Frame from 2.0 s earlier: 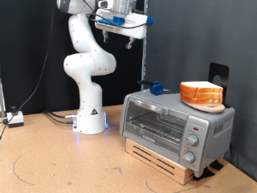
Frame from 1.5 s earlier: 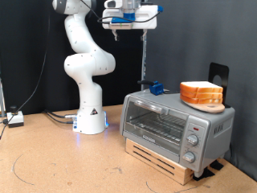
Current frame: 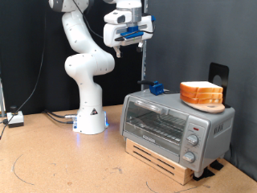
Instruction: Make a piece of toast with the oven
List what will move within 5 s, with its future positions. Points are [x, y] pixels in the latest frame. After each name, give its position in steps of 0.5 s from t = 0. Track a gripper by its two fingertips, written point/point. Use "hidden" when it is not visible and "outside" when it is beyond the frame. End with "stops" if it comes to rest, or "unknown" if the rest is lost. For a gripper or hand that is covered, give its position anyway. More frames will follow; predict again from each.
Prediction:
glass oven door with handle: [153, 126] [153, 126] [153, 126] [153, 126] [153, 126] [153, 126] [152, 127] [150, 129] [147, 132] [143, 136] [142, 139]
gripper: [121, 56]/[138, 52] [130, 63]/[147, 57] [134, 69]/[150, 63] [132, 84]/[147, 76] [133, 87]/[148, 79] [127, 97]/[142, 90] [125, 107]/[139, 100] [119, 109]/[134, 103] [104, 118]/[122, 112] [97, 126]/[116, 120] [95, 129]/[113, 124]

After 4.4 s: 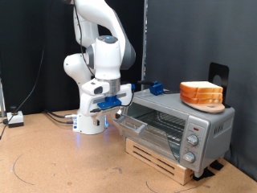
glass oven door with handle: [144, 136] [142, 138] [141, 140] [139, 142] [139, 144] [138, 146] [137, 150] [135, 153] [134, 157] [134, 159] [133, 160]
gripper: [98, 124]/[117, 119] [95, 128]/[113, 123] [92, 131]/[110, 127] [90, 134]/[108, 131] [90, 134]/[108, 133] [88, 140]/[107, 139] [93, 149]/[113, 148] [92, 157]/[111, 155] [88, 164]/[108, 162] [73, 164]/[94, 164] [71, 162]/[92, 160]

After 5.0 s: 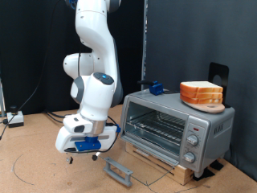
gripper: [71, 162]/[92, 160] [89, 148]/[108, 137] [98, 137]/[115, 124] [114, 113]/[126, 96] [122, 102]/[131, 84] [138, 82]/[134, 68] [149, 70]/[139, 60] [153, 57]/[137, 53] [161, 51]/[145, 50] [160, 42]/[147, 41] [154, 44]/[143, 43]

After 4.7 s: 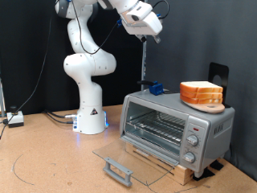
fork with blue grip block: [156, 88] [156, 88] [156, 88] [156, 88] [156, 88] [156, 88] [156, 88] [158, 83] [160, 79] [161, 75] [150, 77]
gripper: [157, 42]/[145, 41] [155, 48]/[144, 46] [155, 69]/[145, 64] [156, 78]/[145, 73] [158, 82]/[147, 78] [158, 87]/[148, 82] [161, 91]/[151, 85] [160, 90]/[154, 87] [162, 86]/[157, 84] [163, 77]/[158, 75] [152, 81]/[150, 79]

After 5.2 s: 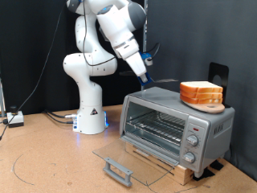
fork with blue grip block: [146, 78] [135, 77] [139, 76] [139, 77] [137, 78] [136, 80] [140, 81] [145, 80] [151, 81] [155, 81] [160, 81]
gripper: [145, 81]/[143, 79] [131, 80]/[130, 78] [140, 77]/[138, 77] [141, 81]/[138, 79] [137, 82]/[135, 80] [134, 83]/[132, 80] [139, 84]/[136, 81] [144, 83]/[141, 80] [150, 84]/[147, 82] [154, 83]/[151, 80] [158, 83]/[154, 81]

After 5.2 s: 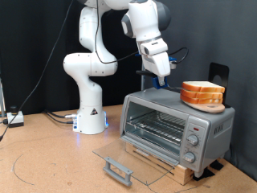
fork with blue grip block: [162, 81] [167, 82] [172, 83] [176, 82] [175, 79] [171, 75] [162, 77] [146, 79] [128, 79] [113, 79] [94, 80]
slice of bread: [203, 86] [203, 86] [203, 86] [204, 85] [204, 82] [200, 79] [192, 80] [176, 80] [159, 81] [145, 79] [128, 80]
gripper: [161, 84]/[157, 82] [168, 89]/[164, 86] [174, 88]/[170, 85] [176, 86]/[172, 84] [176, 82]/[172, 80] [172, 78]/[168, 76] [163, 80]/[160, 78] [140, 81]/[138, 79] [127, 82]/[125, 80] [108, 81]/[108, 78] [93, 84]/[94, 80]

